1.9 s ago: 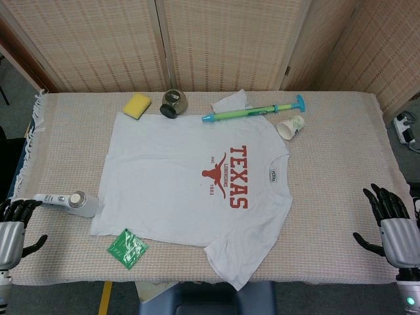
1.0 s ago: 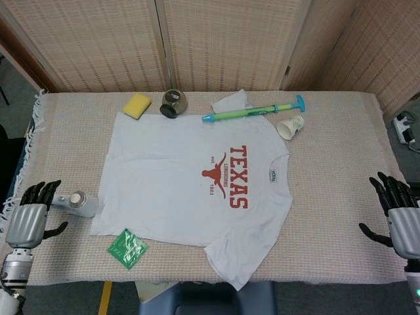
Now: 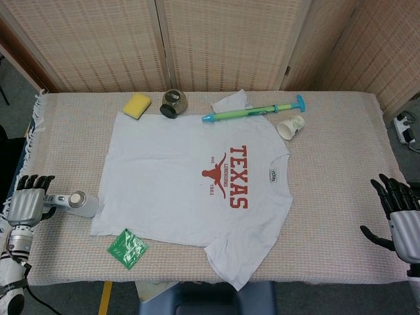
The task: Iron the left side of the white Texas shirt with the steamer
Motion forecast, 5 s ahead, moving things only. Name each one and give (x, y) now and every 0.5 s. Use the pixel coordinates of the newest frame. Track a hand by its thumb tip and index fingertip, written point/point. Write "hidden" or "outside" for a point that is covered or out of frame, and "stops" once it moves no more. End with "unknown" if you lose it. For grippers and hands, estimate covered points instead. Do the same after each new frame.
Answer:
white handheld steamer: (70, 204) (70, 203) (77, 199) (78, 192) (84, 184) (118, 185) (156, 189) (158, 185) (137, 179) (118, 174) (156, 184)
left robot hand: (54, 208)/(54, 177) (59, 204)/(62, 182) (71, 202)/(73, 188) (72, 195)/(73, 181) (78, 189)/(80, 174) (112, 188)/(115, 173) (149, 189)/(154, 175) (152, 185)/(156, 172) (133, 180)/(135, 167) (114, 177)/(115, 164) (151, 185)/(153, 172)
right robot hand: (362, 226)/(371, 180) (362, 228)/(373, 182) (362, 229)/(373, 183) (348, 232)/(354, 186) (326, 238)/(323, 194) (290, 241)/(273, 210) (260, 239)/(237, 223) (256, 239)/(234, 223) stops

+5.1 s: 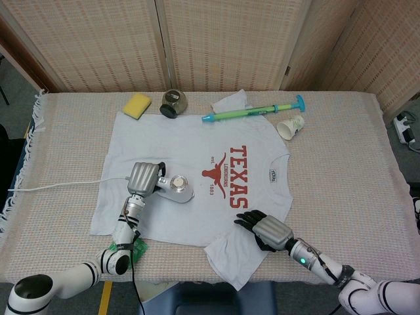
white handheld steamer: (165, 186) (144, 175) (111, 170) (139, 194) (140, 199) (122, 194) (89, 184) (119, 183) (154, 189) (121, 180) (88, 176)
left robot hand: (161, 188)/(163, 175) (141, 177)/(141, 163) (107, 173)/(106, 159) (133, 194)/(136, 181) (134, 200)/(138, 188) (116, 195)/(118, 182) (85, 188)/(85, 174) (114, 185)/(116, 172) (148, 190)/(152, 178) (117, 182)/(118, 169) (85, 180)/(83, 166)
right robot hand: (256, 238)/(234, 221) (255, 239)/(233, 222) (254, 239)/(231, 222) (255, 240)/(234, 222) (256, 240)/(234, 223) (256, 240)/(234, 223) (256, 241)/(234, 224) (259, 240)/(236, 222) (261, 239)/(239, 221) (259, 239)/(237, 221) (264, 239)/(243, 216)

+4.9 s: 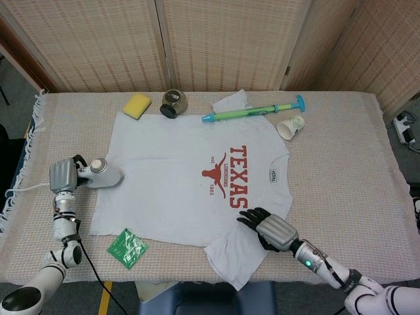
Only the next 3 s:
white handheld steamer: (91, 176) (78, 178) (72, 179) stops
left robot hand: (88, 180)/(86, 166) (74, 181)/(71, 168) (68, 183)/(57, 151) (69, 185)/(59, 148) (66, 190)/(60, 163) (55, 208)/(51, 182) (42, 228)/(36, 195)
right robot hand: (259, 238)/(237, 219) (284, 244)/(269, 204) (296, 246)/(284, 200) (303, 242)/(293, 194) (318, 230)/(310, 189) (334, 229)/(333, 188) (343, 238)/(351, 190)

